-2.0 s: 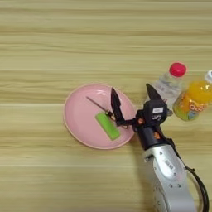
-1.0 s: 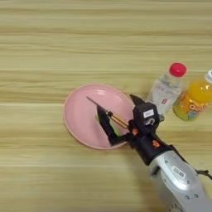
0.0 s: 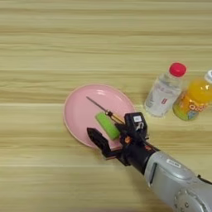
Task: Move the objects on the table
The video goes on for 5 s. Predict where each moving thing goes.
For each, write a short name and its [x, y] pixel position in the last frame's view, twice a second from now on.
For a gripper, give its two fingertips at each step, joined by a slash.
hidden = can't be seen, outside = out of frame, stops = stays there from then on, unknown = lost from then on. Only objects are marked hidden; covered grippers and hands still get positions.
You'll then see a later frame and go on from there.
pink plate: [100, 116] [101, 116] [101, 118] [104, 127] [106, 133] [107, 135] [108, 139] stops
green rectangular block: [108, 126] [108, 126] [109, 127] [114, 132] [117, 135] [118, 137] [120, 139] [120, 140] [119, 140] [118, 140] [120, 137]
yellow-handled screwdriver: [108, 112] [108, 112] [107, 112] [106, 118] [106, 122] [107, 123] [108, 125] [108, 126] [108, 126] [108, 124] [107, 124]
black robot gripper: [87, 128]/[115, 124] [88, 128]/[115, 125] [89, 127]/[116, 124] [93, 126]/[120, 122] [96, 131]/[124, 124] [99, 138]/[125, 127] [103, 146]/[126, 130] [107, 148]/[126, 131] [110, 147]/[124, 133] [113, 144]/[122, 136] [114, 141]/[125, 134]

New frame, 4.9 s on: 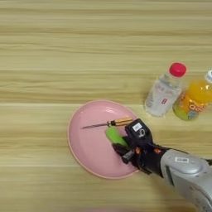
green rectangular block: [118, 139] [126, 128] [149, 132] [172, 137] [177, 141] [175, 144] [175, 145] [176, 145] [176, 145] [176, 145] hidden
black robot gripper: [112, 144]/[123, 137] [120, 131]/[131, 124] [143, 134]/[155, 130] [165, 138]/[178, 135] [170, 142]/[183, 140] [168, 144]/[182, 142] [165, 142]/[183, 139] [161, 137]/[185, 130] [152, 128]/[182, 111] [138, 133]/[166, 110] [121, 137]/[144, 110]

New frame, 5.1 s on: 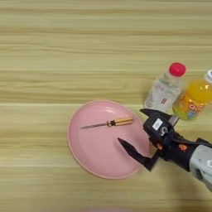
black robot gripper: [118, 138]/[140, 110] [106, 137]/[125, 108] [101, 137]/[120, 112] [100, 136]/[120, 112] [101, 138]/[119, 115] [101, 138]/[119, 115] [102, 135]/[118, 116] [106, 132]/[117, 119] [108, 129]/[115, 122] [111, 128]/[113, 124] [111, 128]/[114, 124]

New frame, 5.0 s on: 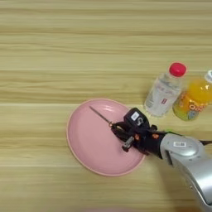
yellow-handled screwdriver: [110, 124] [113, 118] [133, 113] [146, 112] [149, 118] [151, 123] [151, 127] [150, 129] [149, 131] [149, 132] [151, 132]
black robot gripper: [111, 128]/[114, 124] [114, 124]/[116, 120] [134, 119]/[137, 115] [147, 118]/[150, 114] [149, 123]/[152, 119] [151, 128]/[155, 124] [152, 132]/[155, 128] [150, 134]/[154, 130] [149, 136]/[152, 132] [149, 137]/[153, 133] [148, 138]/[157, 132]

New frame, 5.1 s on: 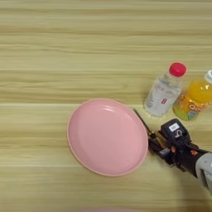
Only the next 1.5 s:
black robot gripper: [148, 138]/[158, 132] [145, 138]/[164, 128] [146, 136]/[170, 124] [149, 135]/[174, 123]

